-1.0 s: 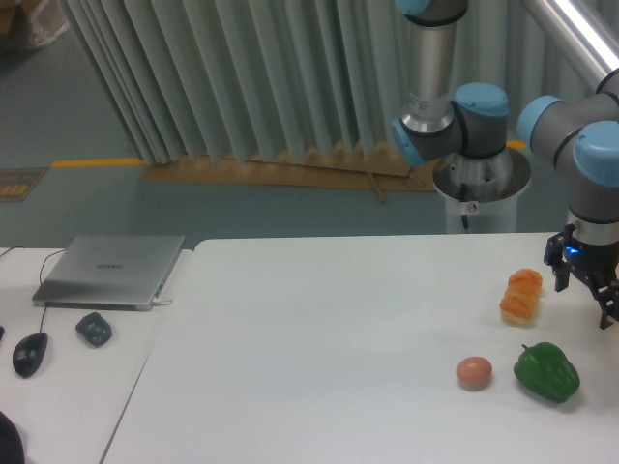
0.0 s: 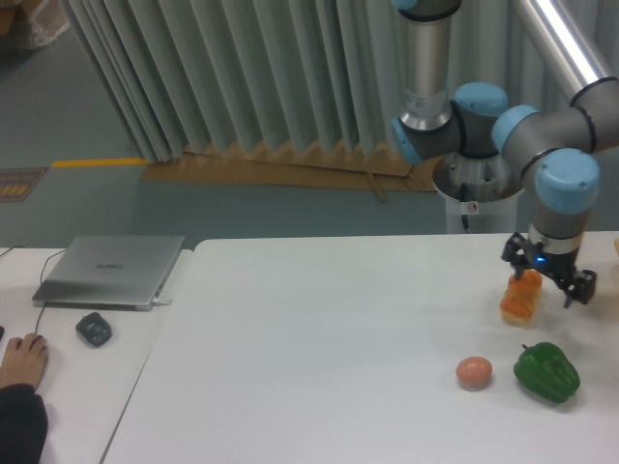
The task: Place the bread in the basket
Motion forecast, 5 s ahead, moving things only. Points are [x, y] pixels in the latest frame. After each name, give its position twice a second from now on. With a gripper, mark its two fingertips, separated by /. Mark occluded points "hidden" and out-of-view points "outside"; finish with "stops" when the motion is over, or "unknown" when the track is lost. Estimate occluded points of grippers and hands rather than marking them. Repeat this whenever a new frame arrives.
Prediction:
golden bread loaf: [521, 296] [521, 296] [521, 296] [521, 296] [521, 296] [521, 296] [520, 295] [519, 294] [520, 291] [523, 284] [567, 264]
gripper: [569, 302]/[523, 276] [533, 304]/[490, 278] [547, 308]/[505, 279] [549, 307]/[507, 278] [535, 305]/[495, 276] [533, 306]/[494, 278] [535, 306]/[497, 279] [528, 301]/[510, 288] [523, 297]/[515, 292] [526, 286]/[519, 282] [573, 265]/[566, 260]

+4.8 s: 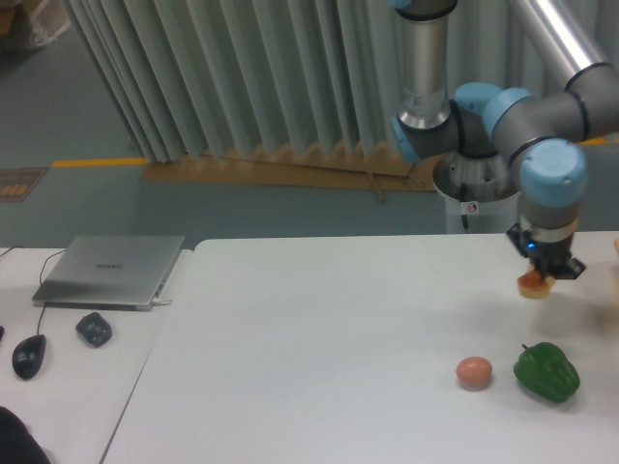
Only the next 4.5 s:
golden bread loaf: [542, 273] [598, 253] hidden hidden hidden hidden hidden hidden hidden hidden
gripper: [544, 276]/[537, 272] [601, 256]/[594, 251] outside outside outside outside outside outside outside outside

